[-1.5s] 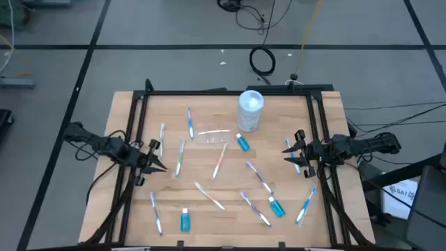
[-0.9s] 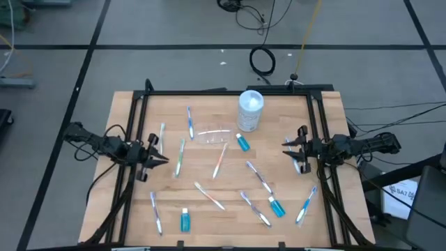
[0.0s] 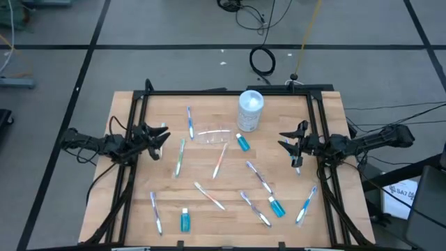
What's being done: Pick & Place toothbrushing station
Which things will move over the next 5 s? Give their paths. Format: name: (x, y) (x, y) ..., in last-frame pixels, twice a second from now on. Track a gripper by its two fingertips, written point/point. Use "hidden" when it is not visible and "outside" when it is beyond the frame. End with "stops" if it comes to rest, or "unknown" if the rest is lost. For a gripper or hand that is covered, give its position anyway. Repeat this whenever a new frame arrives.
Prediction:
pale green and white toothbrush: (162, 141) (162, 141) (162, 141) (162, 140) (163, 139) (164, 138) (181, 115) (195, 109) (202, 115) (207, 121) (206, 122)
robot's left gripper: (169, 128)/(171, 133) (173, 123)/(176, 129) (166, 130)/(171, 132) (156, 132)/(162, 134) (160, 133)/(164, 134) (166, 131)/(166, 131) (184, 112)/(184, 112) (196, 103)/(196, 103) (208, 111)/(208, 111) (208, 118)/(209, 119) (207, 119)/(208, 120)
robot's right gripper: (278, 142)/(279, 135) (273, 135)/(275, 128) (272, 135)/(274, 128) (272, 134)/(274, 128) (271, 136)/(273, 129) stops

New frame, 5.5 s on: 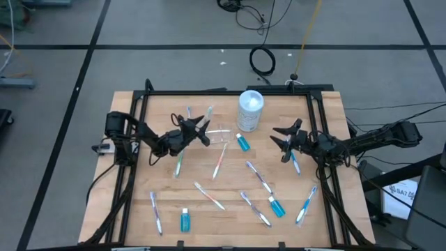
small teal mouthwash bottle: (185, 220) (185, 220) (185, 220) (185, 220) (185, 220) (186, 220) (186, 220) (186, 220) (185, 216) (195, 196) (207, 157)
robot's left gripper: (204, 117)/(210, 121) (200, 124)/(205, 128) (199, 150)/(202, 155) (196, 185)/(200, 190) (182, 212)/(187, 216) (183, 206)/(191, 212) (185, 209)/(193, 215) (183, 210)/(190, 215) (184, 210)/(188, 213) (194, 199)/(198, 201) (213, 143)/(217, 147)
robot's right gripper: (270, 137)/(273, 130) (276, 122)/(280, 116) (275, 109)/(280, 103) (270, 107)/(275, 102) (265, 115)/(269, 109) (264, 118)/(267, 112) stops

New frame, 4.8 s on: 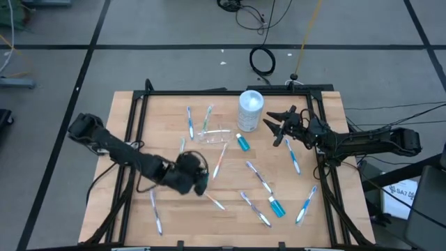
small teal mouthwash bottle: (203, 178) (213, 127) (220, 125) (220, 128) stops
robot's left gripper: (207, 167)/(210, 171) (213, 117)/(217, 121) (218, 114)/(222, 116) (217, 116)/(221, 118) (218, 119)/(222, 122) (217, 119)/(224, 124) (211, 117)/(218, 125) (186, 117)/(192, 125) (178, 122)/(182, 131) (183, 127)/(185, 136) (183, 127)/(186, 136)
robot's right gripper: (263, 119)/(266, 113) (263, 119)/(266, 113) (263, 119)/(266, 113) (263, 119)/(266, 113) (263, 119)/(266, 113) (263, 119)/(266, 114) (263, 120)/(266, 114) (253, 132)/(255, 125) (239, 148)/(241, 141) (268, 138)/(272, 134) (281, 142)/(286, 138)

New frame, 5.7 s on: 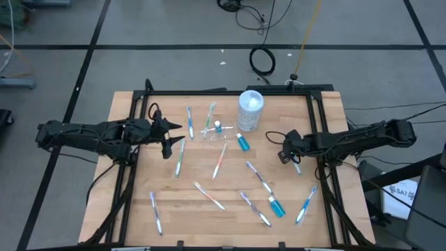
blue and white toothbrush: (293, 156) (292, 157) (276, 146) (258, 138) (238, 137) (224, 128) stops
robot's right gripper: (289, 153)/(294, 150) (289, 152)/(291, 150) (269, 141)/(269, 140) (256, 135)/(256, 135) (231, 130)/(231, 130) (218, 119)/(218, 118) (218, 119)/(218, 119) (217, 121)/(217, 121) (217, 125)/(217, 124) (217, 125)/(217, 124) (223, 121)/(225, 119)

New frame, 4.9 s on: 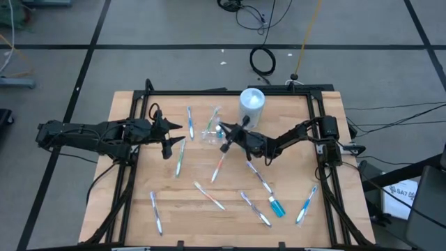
blue and white toothbrush: (190, 123) (190, 123) (190, 123) (190, 123) (190, 123) (190, 123) (190, 123) (190, 123) (188, 123) (185, 119) (196, 106)
robot's left gripper: (183, 127)/(186, 136) (183, 127)/(185, 137) (181, 128)/(185, 136) (178, 138)/(185, 143) (175, 146)/(183, 149) (180, 138)/(187, 141) (183, 121)/(191, 123) (185, 114)/(193, 115) (185, 115)/(190, 116) (186, 113)/(187, 113) (201, 97)/(201, 97)
robot's right gripper: (220, 123)/(221, 122) (221, 122)/(226, 117) (233, 123)/(237, 116) (242, 129)/(245, 123) stops

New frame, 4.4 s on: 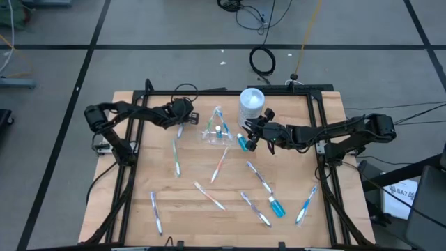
blue and white toothbrush: (183, 122) (192, 106) (208, 107) (212, 116) (203, 119) (202, 121) (204, 125) stops
robot's left gripper: (186, 115)/(186, 115) (197, 97)/(197, 97) (211, 103)/(211, 103) (216, 108)/(217, 108) (206, 113)/(207, 114) (204, 116)/(206, 117) (207, 119)/(209, 120) (207, 118)/(212, 122) (203, 118)/(211, 124) (198, 123)/(204, 131) (193, 120)/(200, 128)
robot's right gripper: (242, 126)/(246, 120) (243, 126)/(246, 120) (243, 126)/(246, 120) (242, 127)/(246, 121) (241, 132)/(244, 126) (239, 142)/(242, 136) (239, 144)/(241, 137) (239, 144)/(241, 137) (238, 145)/(241, 138) (234, 155)/(236, 147) (251, 162)/(255, 155)

